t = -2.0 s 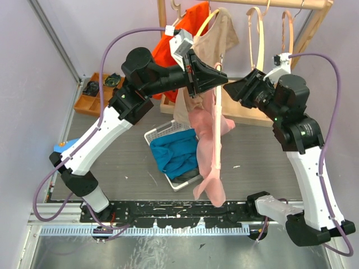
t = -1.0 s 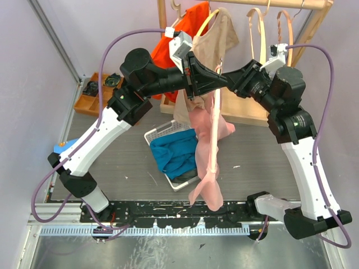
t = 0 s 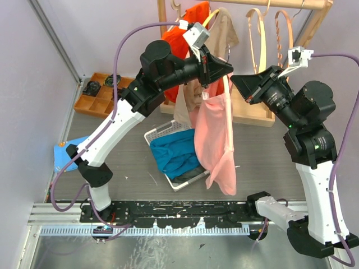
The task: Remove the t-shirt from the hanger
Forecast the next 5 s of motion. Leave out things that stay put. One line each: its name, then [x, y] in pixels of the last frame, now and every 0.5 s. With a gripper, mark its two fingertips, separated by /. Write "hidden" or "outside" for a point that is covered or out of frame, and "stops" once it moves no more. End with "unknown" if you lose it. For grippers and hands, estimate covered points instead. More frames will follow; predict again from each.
pink t-shirt: [215, 135] [217, 130] [219, 125] [219, 123] [220, 120] [220, 122] [221, 124] stops
cream hanger: [228, 101] [229, 95] [229, 89] [229, 86] [229, 86] [229, 83] [228, 80] [227, 77] [227, 77] [226, 81] [237, 77]
robot's left gripper: [231, 66]/[231, 66] [228, 60]/[228, 60] [224, 54]/[224, 54] [224, 51]/[224, 51] [222, 46]/[222, 46] [216, 39]/[216, 39] [216, 38]/[216, 38] [219, 41]/[219, 41] [219, 44]/[219, 44] [216, 43]/[216, 43] [217, 38]/[217, 38]
robot's right gripper: [232, 77]/[232, 77] [231, 82]/[235, 82] [242, 108]/[248, 106] [239, 140]/[245, 137] [237, 146]/[237, 146] [234, 158]/[234, 158] [239, 156]/[243, 156] [243, 149]/[249, 146] [243, 138]/[243, 138] [239, 155]/[239, 155] [242, 165]/[242, 165]

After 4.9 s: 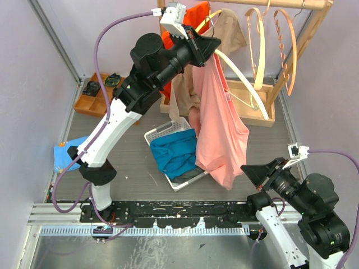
pink t-shirt: [219, 126] [219, 123] [215, 129] [211, 131] [210, 133] [211, 133] [213, 133] [215, 133] [216, 134] [216, 136] [216, 139]
cream hanger: [237, 76] [238, 81] [235, 98] [219, 112] [217, 116] [218, 115] [213, 111] [208, 106] [204, 102] [210, 99] [216, 96]
robot's left gripper: [217, 38]/[217, 38] [225, 38]/[225, 38] [232, 57]/[232, 57] [224, 65]/[224, 65] [226, 71]/[226, 71] [230, 72]/[230, 72] [225, 83]/[225, 83] [217, 76]/[217, 76] [221, 55]/[221, 55] [225, 51]/[225, 51] [225, 51]/[225, 51]
robot's right gripper: [242, 165]/[242, 165] [238, 154]/[238, 154] [231, 130]/[237, 129] [232, 109]/[239, 108] [224, 92]/[231, 90] [226, 86]/[226, 86] [239, 78]/[239, 78] [234, 89]/[234, 89] [231, 101]/[231, 101] [226, 109]/[233, 109] [234, 93]/[240, 92]

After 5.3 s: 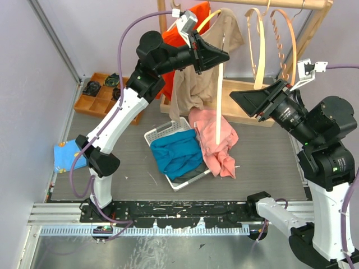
cream hanger: [220, 94] [224, 97] [227, 97] [227, 96] [224, 92] [218, 81] [220, 77] [232, 81] [238, 74] [234, 58] [233, 46]
robot's left gripper: [228, 55]/[228, 55] [232, 55]/[232, 55] [236, 58]/[236, 58] [237, 56]/[237, 56] [229, 55]/[237, 65] [202, 54]/[214, 67] [196, 46]/[210, 62] [200, 55]/[212, 68] [185, 62]/[197, 75] [178, 70]/[191, 82] [177, 73]/[189, 85]
robot's right gripper: [231, 91]/[235, 92] [225, 94]/[229, 96] [223, 96]/[225, 97] [222, 98]/[223, 98] [220, 97]/[221, 98] [217, 88]/[217, 89] [216, 78]/[216, 78] [230, 84]/[231, 84] [241, 80]/[241, 81] [230, 62]/[231, 62] [229, 44]/[230, 45]

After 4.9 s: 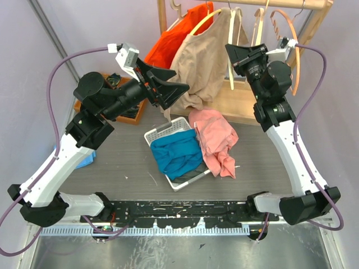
pink t-shirt: [215, 141] [215, 141] [215, 141] [215, 141] [215, 141] [215, 141] [215, 141] [216, 140] [216, 141] [223, 137] [216, 136]
cream hanger: [233, 46] [236, 43] [232, 42] [228, 41] stops
robot's left gripper: [176, 73]/[189, 85] [177, 74]/[189, 86] [180, 73]/[194, 83] [186, 85]/[200, 93] [209, 123]/[225, 137] [211, 125]/[225, 140] [207, 137]/[220, 151] [208, 140]/[219, 151] [212, 144]/[212, 145] [222, 125]/[222, 126] [209, 113]/[210, 114]
robot's right gripper: [229, 46]/[229, 47] [233, 42]/[234, 43] [233, 41]/[236, 48] [259, 62]/[265, 67] [264, 85]/[273, 89] [274, 89]/[283, 93] [277, 91]/[287, 95] [281, 91]/[290, 95] [295, 96]/[305, 100] [287, 95]/[297, 99] [283, 90]/[292, 95]

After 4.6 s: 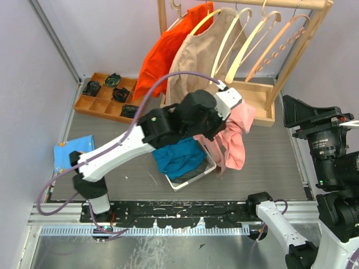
pink t-shirt: [226, 134] [212, 136] [191, 111] [181, 124] [176, 139] [174, 153] [177, 158] [180, 158] [179, 156] stops
robot's left gripper: [222, 123]/[223, 124] [205, 110]/[206, 110] [181, 93]/[182, 93] [170, 100]/[171, 101] [169, 122]/[169, 123] [174, 142]/[175, 143] [184, 154]/[184, 154] [186, 157]/[187, 158] [178, 140]/[189, 144] [163, 102]/[182, 108] [158, 62]/[179, 67]
robot's right gripper: [285, 93]/[295, 98] [283, 90]/[292, 94] [283, 90]/[293, 94] [282, 90]/[291, 94] [283, 90]/[292, 94] [283, 90]/[292, 94] [285, 91]/[294, 95] [287, 92]/[297, 96] [278, 91]/[289, 94] [274, 85]/[284, 88] [268, 79]/[278, 81]

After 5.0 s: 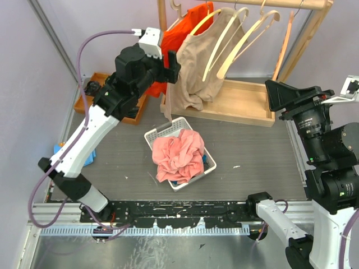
cream hanger: [223, 40] [225, 41] [227, 41] [223, 40] [225, 40] [226, 39] [226, 40] [226, 40] [226, 40] [226, 41] [232, 43]
beige t-shirt: [199, 64] [199, 64] [199, 63] [201, 62] [203, 63] [204, 62] [202, 61] [200, 61] [198, 60] [185, 69] [182, 85]
yellow hanger: [209, 24] [209, 24] [208, 24] [209, 22] [212, 21] [213, 21] [211, 21] [207, 20] [203, 20] [186, 29] [184, 48]
robot's left gripper: [159, 60]/[179, 65] [164, 48]/[184, 53] [177, 49]/[184, 51] [184, 50]/[186, 51] [184, 43]/[186, 44] [184, 40]/[186, 41] [197, 43]/[199, 44] [192, 40]/[194, 41] [181, 41]/[183, 42] [156, 55]/[158, 56] [153, 82]/[155, 84]
robot's right gripper: [268, 78]/[277, 81] [265, 76]/[275, 79] [264, 75]/[274, 77] [264, 75]/[274, 77] [266, 75]/[276, 78] [266, 75]/[276, 78] [268, 75]/[279, 77] [268, 75]/[279, 78] [268, 75]/[279, 78] [263, 75]/[273, 77] [239, 64]/[247, 66]

